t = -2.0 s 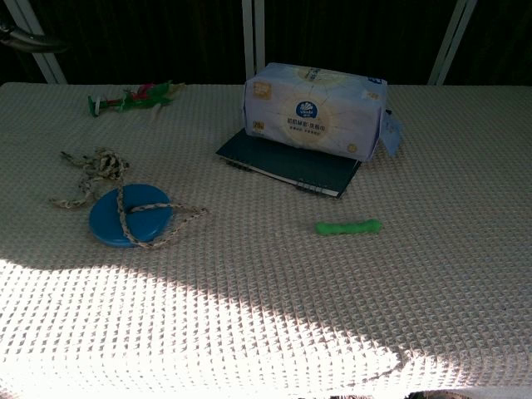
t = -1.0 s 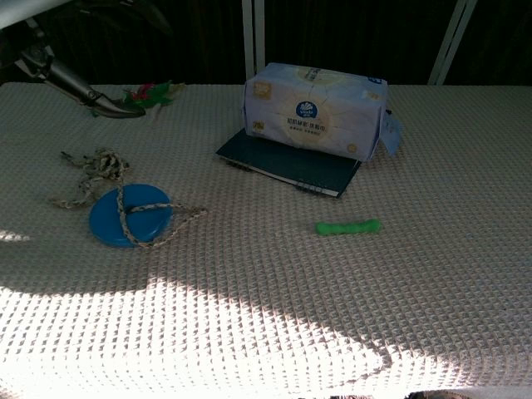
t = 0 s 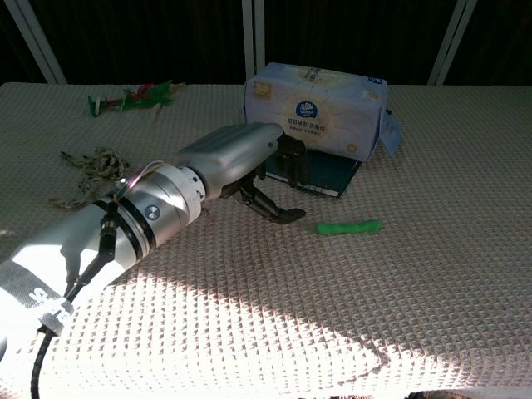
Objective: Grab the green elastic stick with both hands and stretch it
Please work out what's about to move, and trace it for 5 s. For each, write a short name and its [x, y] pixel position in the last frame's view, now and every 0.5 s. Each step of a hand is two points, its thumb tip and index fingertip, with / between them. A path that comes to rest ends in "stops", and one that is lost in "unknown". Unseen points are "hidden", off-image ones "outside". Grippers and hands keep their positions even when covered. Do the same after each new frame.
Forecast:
green elastic stick: [348, 228] [348, 228] [348, 228] [348, 228] [348, 228] [348, 228] [345, 231] [337, 223] [307, 213] [300, 219] [293, 218]
left robot hand: [306, 213]/[304, 185] [323, 229]/[310, 209] [331, 230]/[316, 216] [327, 234]/[316, 219] [338, 233]/[320, 222] [332, 237]/[320, 223] [322, 234]/[318, 224] [318, 220]/[313, 211] [288, 211]/[282, 202] [279, 218]/[273, 210] [272, 217]/[266, 209]
right robot hand: outside outside outside outside outside outside outside outside [456, 159]/[435, 98] [390, 185]/[378, 158] [357, 205]/[349, 185]

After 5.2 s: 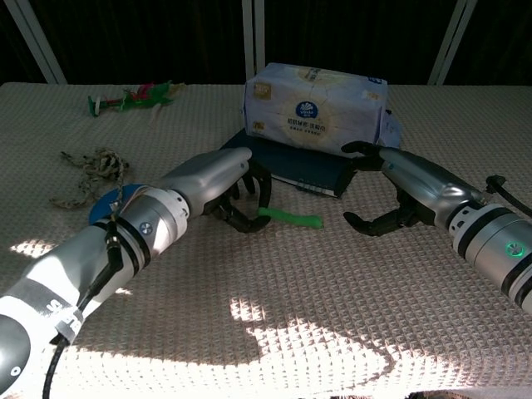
green elastic stick: [291, 218] [288, 218] [284, 217] [279, 217] [275, 217] [273, 202] [271, 172] [266, 133] [241, 119] [188, 131] [176, 133]
left robot hand: [269, 217]/[263, 209] [267, 217]/[261, 209] [264, 217]/[257, 209] [260, 217]/[252, 208] [256, 216]/[248, 207] [253, 204]/[246, 196] [249, 178]/[241, 168] [234, 135]/[227, 125] [209, 111]/[202, 102] [182, 109]/[176, 100] [167, 113]/[160, 103]
right robot hand: [344, 214]/[337, 195] [325, 219]/[318, 201] [312, 224]/[307, 208] [306, 226]/[302, 213] [301, 227]/[298, 215] [298, 210]/[299, 199] [297, 179]/[301, 169] [300, 140]/[307, 131] [314, 117]/[322, 110] [336, 106]/[344, 99] [349, 111]/[358, 105]

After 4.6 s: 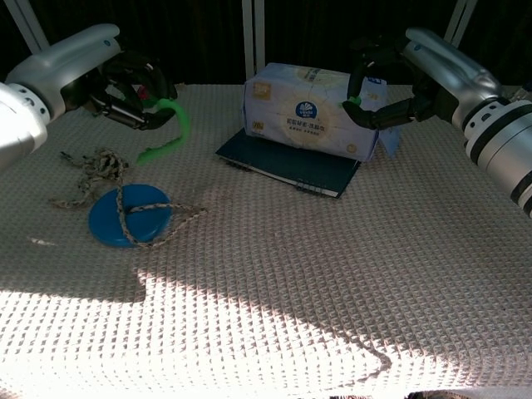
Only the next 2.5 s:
green elastic stick: [178, 131] [176, 134] [181, 141] [191, 148] stops
left robot hand: [175, 111]/[168, 101] [165, 114]/[159, 104] [168, 119]/[161, 109] [179, 123]/[172, 114] [176, 121]/[170, 111] [174, 119]/[167, 109]
right robot hand: [343, 104]/[352, 97] [350, 113]/[359, 107] [351, 136]/[356, 96] [357, 164]/[356, 73] [377, 166]/[379, 76] [385, 164]/[387, 76]

